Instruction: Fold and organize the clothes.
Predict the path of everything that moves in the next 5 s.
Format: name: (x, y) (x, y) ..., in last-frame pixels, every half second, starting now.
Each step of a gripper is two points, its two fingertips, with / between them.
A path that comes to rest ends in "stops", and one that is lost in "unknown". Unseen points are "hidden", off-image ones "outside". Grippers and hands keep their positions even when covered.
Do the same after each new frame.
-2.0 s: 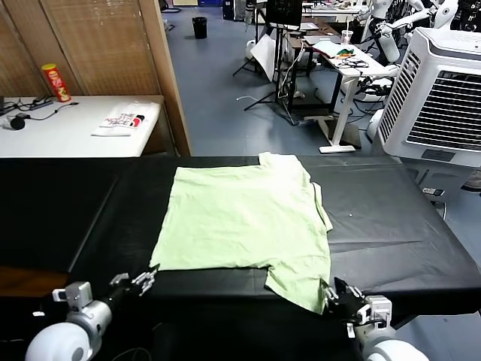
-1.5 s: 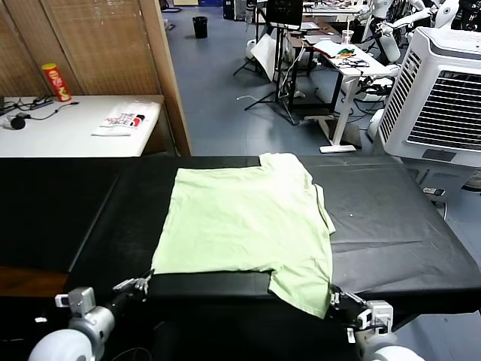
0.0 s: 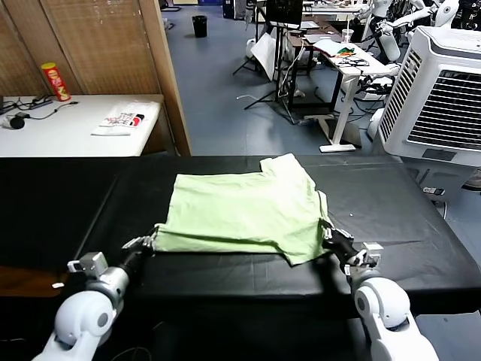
light green shirt: (247, 214) (245, 208) (245, 207) (245, 207) (246, 207) (246, 207) (247, 211) (250, 223) (250, 233) stops
robot's left gripper: (157, 228)/(159, 228) (152, 226)/(154, 225) (148, 224)/(151, 224) (137, 227)/(160, 224) (140, 239)/(165, 237) (144, 240)/(162, 238) (154, 241)/(156, 241) (151, 260)/(154, 260) (147, 281)/(156, 281) (139, 258)/(168, 260) (141, 195)/(166, 193)
robot's right gripper: (319, 218)/(317, 218) (319, 217)/(316, 217) (318, 218)/(314, 218) (339, 226)/(313, 227) (328, 244)/(309, 247) (319, 247)/(314, 248) (329, 254)/(326, 254) (335, 274)/(332, 275) (353, 281)/(330, 285) (360, 226)/(329, 231) (334, 180)/(308, 183)

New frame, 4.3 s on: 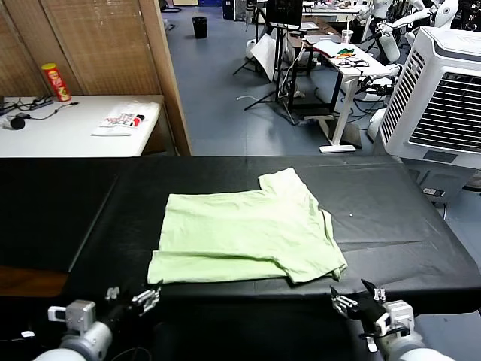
light green shirt: (250, 234) (250, 234) (250, 234) (250, 234) (251, 234) (251, 234) (250, 233) (250, 233) (250, 238) (250, 245) (251, 249)
robot's left gripper: (136, 279)/(163, 281) (139, 208)/(165, 207) (151, 195)/(174, 192) (159, 200)/(181, 197) (171, 201)/(179, 199) (179, 196)/(181, 196) (173, 189)/(175, 189) (163, 194)/(165, 194) (158, 208)/(160, 208) (154, 220)/(156, 220) (150, 241)/(152, 241)
robot's right gripper: (361, 261)/(329, 266) (347, 190)/(319, 194) (323, 173)/(300, 175) (314, 177)/(292, 179) (303, 181)/(299, 181) (303, 177)/(301, 177) (307, 170)/(305, 170) (313, 175)/(311, 175) (326, 194)/(324, 194) (331, 219)/(329, 220) (331, 231)/(329, 231)

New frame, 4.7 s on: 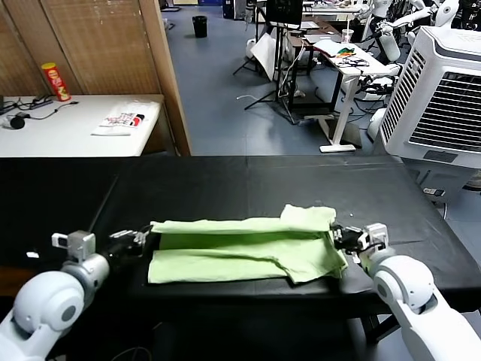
robot's left gripper: (151, 227)/(153, 227) (150, 248)/(153, 248) (154, 258)/(157, 259) (141, 243)/(168, 248) (146, 227)/(170, 226) (155, 232)/(178, 229) (166, 229)/(179, 228) (171, 221)/(173, 221) (157, 214)/(172, 212) (151, 235)/(175, 233) (160, 248)/(183, 246)
robot's right gripper: (332, 227)/(330, 228) (332, 232)/(330, 233) (338, 231)/(332, 232) (354, 209)/(326, 214) (324, 207)/(304, 210) (318, 210)/(303, 213) (317, 212)/(307, 213) (319, 214)/(317, 214) (335, 205)/(312, 207) (346, 209)/(318, 212) (345, 211)/(316, 214)

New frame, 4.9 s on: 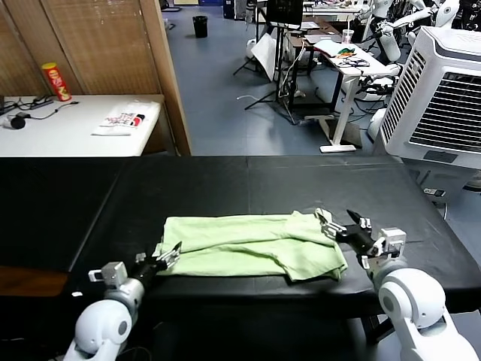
light green shirt: (252, 246) (235, 245) (212, 244) (179, 241) (199, 240) (204, 242) (207, 244) stops
robot's left gripper: (158, 247)/(182, 244) (173, 249)/(176, 248) (123, 233)/(126, 233) (115, 224)/(119, 225) (200, 228)/(203, 229) (218, 231)/(222, 231) (230, 232)/(247, 234) (196, 223)/(222, 225) (164, 233)/(192, 233) (156, 239)/(184, 239) (154, 234)/(180, 233)
robot's right gripper: (346, 211)/(317, 214) (343, 211)/(314, 214) (345, 213)/(316, 216) (347, 218)/(318, 220) (356, 225)/(326, 227) (353, 229)/(323, 231) (344, 229)/(315, 232) (292, 221)/(267, 230) (246, 215)/(222, 226) (243, 216)/(233, 220) (258, 209)/(240, 216)

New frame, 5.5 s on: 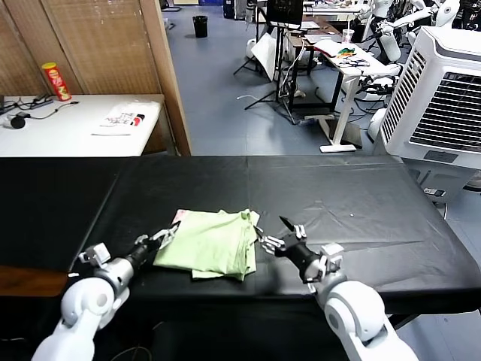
light green shirt: (210, 243) (211, 243) (194, 243) (165, 242) (124, 234) (146, 232) (172, 241) (182, 240) (193, 239) (209, 238) (218, 236)
robot's left gripper: (161, 230)/(180, 226) (172, 231)/(185, 225) (172, 232)/(174, 231) (138, 232)/(141, 231) (82, 210)/(85, 210) (168, 216)/(171, 216) (215, 241)/(241, 251) (169, 216)/(199, 224) (153, 214)/(184, 221) (148, 217)/(178, 222) (150, 231)/(179, 235)
robot's right gripper: (278, 218)/(253, 227) (290, 222)/(263, 230) (291, 224)/(264, 231) (283, 225)/(257, 233) (281, 224)/(255, 232) (283, 233)/(256, 240) (271, 243)/(246, 249) (239, 256)/(215, 259) (220, 261)/(211, 263) (254, 231)/(252, 231) (302, 236)/(277, 242)

